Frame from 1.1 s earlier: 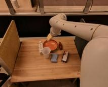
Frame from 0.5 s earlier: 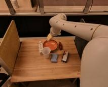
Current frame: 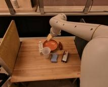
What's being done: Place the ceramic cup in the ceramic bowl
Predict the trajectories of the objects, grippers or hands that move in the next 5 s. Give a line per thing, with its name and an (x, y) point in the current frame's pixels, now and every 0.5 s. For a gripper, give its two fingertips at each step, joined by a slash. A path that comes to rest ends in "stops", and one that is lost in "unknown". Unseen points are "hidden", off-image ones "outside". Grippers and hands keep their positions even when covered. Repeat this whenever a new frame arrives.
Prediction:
robot's right gripper: (48, 40)/(58, 35) (48, 40)/(58, 35) (48, 40)/(58, 35) (45, 41)/(54, 34) (44, 43)/(52, 36) (48, 44)/(56, 38) (50, 46)/(58, 39) (51, 47)/(59, 40) (50, 50)/(58, 43) (49, 51)/(56, 45) (47, 52)/(53, 48)

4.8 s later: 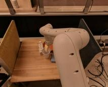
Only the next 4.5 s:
translucent white cup: (46, 53) (46, 52) (47, 52) (47, 46) (46, 40) (48, 41) (49, 43) (49, 44) (49, 44) (50, 43)
robot's right gripper: (47, 52)/(54, 46) (49, 51)/(51, 49) (49, 49)/(49, 49) (48, 44)/(49, 44) (48, 37)/(49, 36) (50, 40)/(50, 39) (52, 42)/(52, 42) (50, 42)/(52, 41) (49, 43)/(55, 40) (49, 42)/(55, 39)

